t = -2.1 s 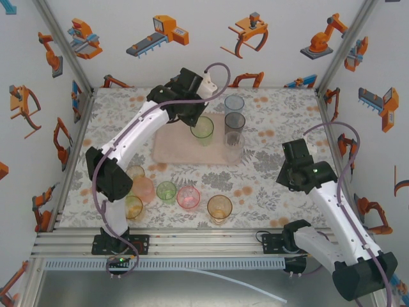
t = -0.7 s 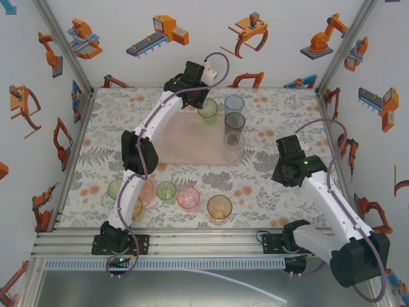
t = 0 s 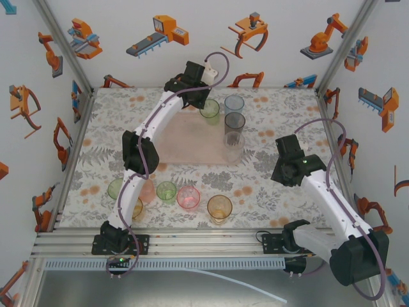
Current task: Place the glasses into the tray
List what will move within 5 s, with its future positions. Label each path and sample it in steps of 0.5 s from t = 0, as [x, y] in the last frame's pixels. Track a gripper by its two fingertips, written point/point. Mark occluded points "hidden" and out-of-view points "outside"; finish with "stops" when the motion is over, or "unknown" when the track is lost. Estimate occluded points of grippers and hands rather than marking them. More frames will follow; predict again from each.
robot's left gripper: [205, 96]/[207, 97] [205, 96]/[207, 97] [204, 94]/[208, 96] [204, 94]/[209, 97] [202, 92]/[210, 97] [201, 91]/[211, 97] [203, 92]/[213, 98] [203, 90]/[215, 97] [202, 87]/[215, 95] [198, 80]/[211, 88] [193, 93]/[211, 108]
robot's right gripper: [281, 170]/[288, 173] [280, 170]/[287, 173] [279, 169]/[286, 172] [279, 169]/[286, 172] [279, 169]/[286, 172] [279, 168]/[286, 171] [279, 168]/[286, 171] [278, 168]/[286, 171] [278, 167]/[285, 170] [278, 164]/[285, 167] [276, 162]/[283, 165]

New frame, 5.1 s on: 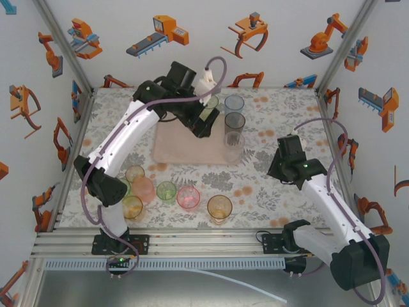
robot's left gripper: [197, 108]/[213, 126] [209, 151]/[221, 172] [220, 163]/[229, 184] [222, 169]/[230, 191] [222, 176]/[228, 193] [222, 180]/[227, 193] [224, 183]/[228, 194] [226, 186]/[228, 193] [226, 188]/[227, 190] [226, 187]/[227, 189] [225, 181]/[226, 183]
robot's right gripper: [276, 163]/[283, 167] [277, 167]/[284, 170] [281, 168]/[288, 172] [282, 169]/[289, 173] [283, 170]/[290, 174] [283, 171]/[290, 175] [283, 172]/[290, 177] stops

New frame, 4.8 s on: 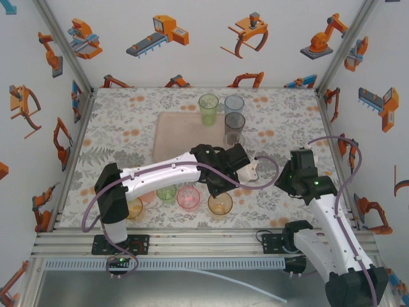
tall amber glass: [220, 206] [216, 191] [209, 167] [202, 139] [203, 128] [205, 128] stops
robot's left gripper: [226, 186]/[227, 188] [221, 173]/[222, 175] [210, 146]/[211, 148] [199, 117]/[200, 119] [200, 110]/[202, 111] stops

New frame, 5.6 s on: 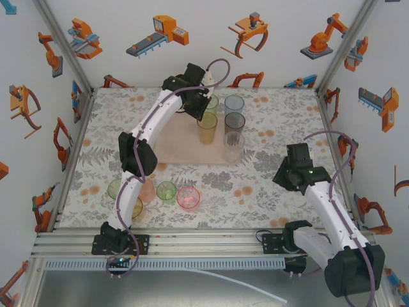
robot's left gripper: [202, 109]/[205, 111] [201, 109]/[206, 112] [199, 107]/[207, 112] [197, 102]/[205, 107] [193, 103]/[202, 110] [186, 141]/[194, 152] [189, 163]/[197, 176] [197, 170]/[202, 183] [194, 174]/[198, 187] stops

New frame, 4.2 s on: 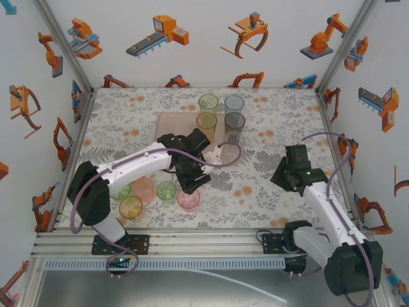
short pink glass: [189, 198] [189, 198] [189, 198] [189, 198] [191, 197] [194, 185] [197, 172] [200, 161] [204, 155] [207, 152] [207, 152]
robot's left gripper: [195, 174]/[199, 186] [194, 175]/[198, 185] [195, 176]/[198, 185] [195, 177]/[197, 184] [196, 179]/[197, 182] [197, 177]/[198, 179] [195, 153]/[196, 155] [201, 143]/[203, 144] [206, 135]/[207, 137] stops

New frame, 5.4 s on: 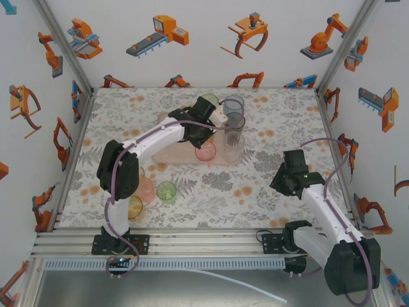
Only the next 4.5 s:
robot's left gripper: [205, 136]/[207, 138] [205, 135]/[207, 138] [204, 136]/[207, 140] [203, 134]/[207, 139] [201, 134]/[207, 141] [199, 133]/[206, 141] [191, 131]/[200, 142] [150, 135]/[163, 145] [101, 143]/[124, 147] [89, 163]/[110, 162]

